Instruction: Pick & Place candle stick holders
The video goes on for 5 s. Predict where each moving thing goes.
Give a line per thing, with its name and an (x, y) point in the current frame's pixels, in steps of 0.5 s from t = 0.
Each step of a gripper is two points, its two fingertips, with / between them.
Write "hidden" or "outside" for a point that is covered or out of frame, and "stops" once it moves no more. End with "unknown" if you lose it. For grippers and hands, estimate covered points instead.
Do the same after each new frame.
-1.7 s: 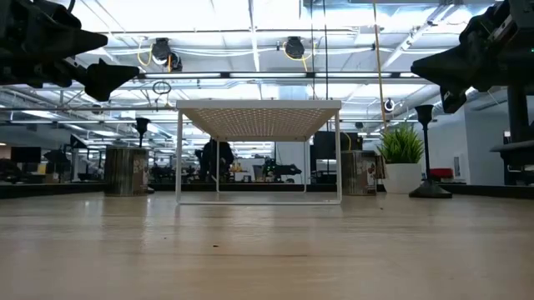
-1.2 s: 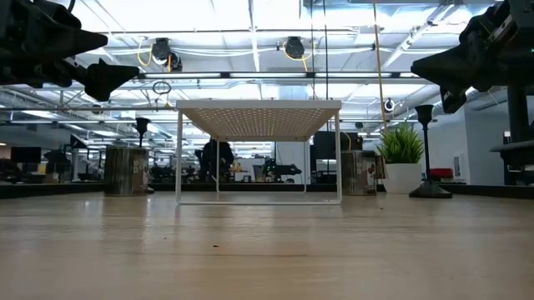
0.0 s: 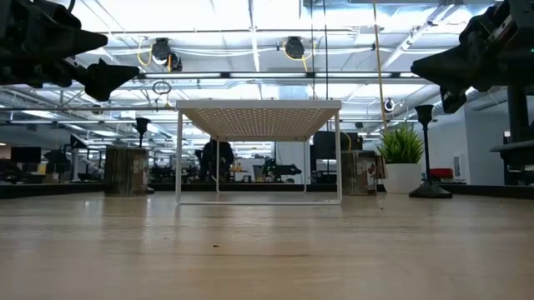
robot's left gripper: (139, 71)/(107, 44) (139, 71)/(107, 43) (137, 25)/outside (147, 49)/(157, 20) (148, 70)/(171, 55) (140, 86)/(162, 80) (123, 101)/(147, 102) (126, 115)/(149, 120) (128, 120)/(153, 124) (127, 136)/(153, 141) (135, 133)/(159, 139)
robot's right gripper: (417, 87)/(416, 89) (417, 87)/(416, 89) (417, 86)/(416, 88) (417, 86)/(415, 89) (417, 86)/(415, 88) (417, 86)/(415, 88) (416, 83)/(415, 85) (416, 73)/(415, 75) stops

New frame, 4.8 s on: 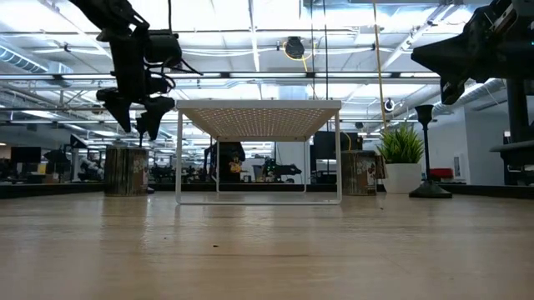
black candlestick holder: (141, 157) (141, 157) (141, 157) (141, 157) (141, 157) (141, 157) (140, 156) (138, 152) (164, 119) (187, 88) (216, 65)
robot's left gripper: (132, 133)/(156, 139) (132, 137)/(156, 143) (134, 144)/(154, 149) (135, 144)/(150, 149) (131, 155)/(147, 158) (139, 154)/(150, 156) (145, 155)/(146, 155) (151, 149)/(151, 149) (168, 116)/(168, 116) (185, 78)/(186, 78) (210, 43)/(210, 43)
robot's right gripper: (416, 73)/(415, 75) (416, 73)/(415, 75) (416, 73)/(415, 75) (416, 73)/(415, 75) (416, 73)/(415, 75) (416, 73)/(415, 75) (416, 73)/(415, 75) (416, 73)/(415, 75) (417, 68)/(415, 70) (419, 37)/(418, 40) (420, 36)/(419, 38)

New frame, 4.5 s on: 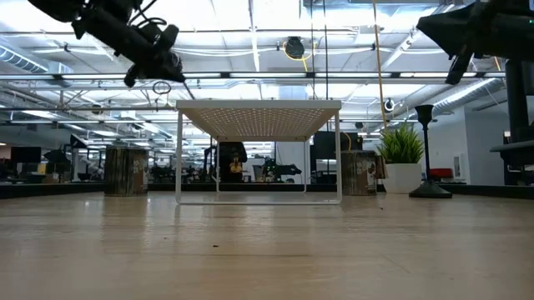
black candlestick holder: (187, 88) (216, 65) (246, 43) (270, 32) (278, 32) (278, 36) (284, 39) (288, 42) stops
robot's left gripper: (185, 78)/(186, 78) (210, 43)/(210, 43) (241, 29)/(241, 29) (266, 17)/(266, 17) (273, 17)/(273, 17) (270, 20)/(270, 20) (282, 22)/(282, 22) (283, 23)/(283, 23) (283, 23)/(283, 23) (280, 28)/(286, 17) (253, 57)/(264, 37)
robot's right gripper: (419, 37)/(418, 40) (420, 36)/(419, 38) (404, 17)/(404, 17) (349, 4)/(352, 15) (295, 21)/(303, 34) (274, 27)/(281, 43) (276, 31)/(282, 44) (278, 37)/(282, 45) (280, 42)/(281, 43) (284, 48)/(284, 48) (289, 57)/(290, 57)

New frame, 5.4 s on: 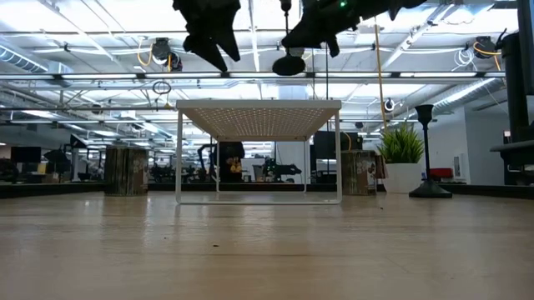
black candlestick holder: (288, 37) (283, 63) (279, 81) (280, 89) (283, 93) stops
robot's left gripper: (227, 71)/(238, 62) (194, 65)/(204, 51) (158, 58)/(168, 41) (154, 66)/(164, 49) (154, 66)/(164, 50) (154, 67)/(164, 51) (158, 74)/(168, 60) stops
robot's right gripper: (284, 45)/(284, 45) (281, 77)/(281, 77) (279, 94)/(280, 95) (281, 103)/(282, 103) (284, 109)/(285, 109) (283, 109)/(285, 110) (280, 107)/(290, 110) (299, 92)/(310, 97) (343, 75)/(353, 83) (385, 76)/(395, 90) (437, 94)/(452, 105)

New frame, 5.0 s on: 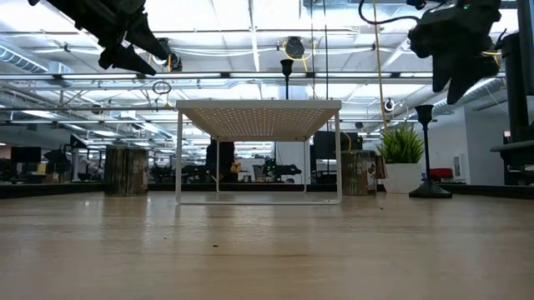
black candlestick holder: (428, 152) (428, 152) (428, 152) (428, 152) (428, 152) (428, 152) (428, 152) (428, 152) (426, 152) (412, 135) (394, 77)
robot's right gripper: (437, 94)/(452, 105) (466, 145)/(487, 152) (446, 129)/(464, 136) (417, 141)/(435, 150) (428, 151)/(448, 159) (421, 140)/(441, 148) (419, 142)/(439, 148) (418, 147)/(437, 151) (420, 149)/(421, 149) (408, 137)/(408, 137) (390, 70)/(390, 70)

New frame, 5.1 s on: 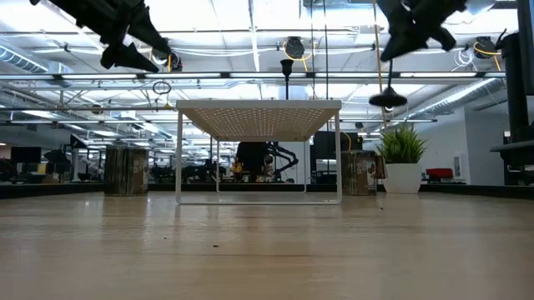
black candlestick holder: (390, 63) (351, 40) (318, 25) (302, 17) (294, 12) (288, 12) (282, 12) (279, 10) (278, 14) (273, 24) (267, 35)
robot's left gripper: (161, 71)/(172, 53) (193, 52)/(201, 31) (212, 38)/(219, 16) (240, 24)/(245, 2) (269, 22)/outside (281, 28)/outside (288, 25)/outside (294, 6)/(294, 3) (292, 7)/(292, 7) (287, 20)/(287, 20) (281, 32)/(281, 32)
robot's right gripper: (385, 58)/(385, 58) (346, 33)/(346, 33) (310, 13)/(310, 13) (294, 6)/(294, 6) (285, 4)/(285, 4) outside outside outside outside/(274, 0) outside/(275, 4) outside/(294, 8)

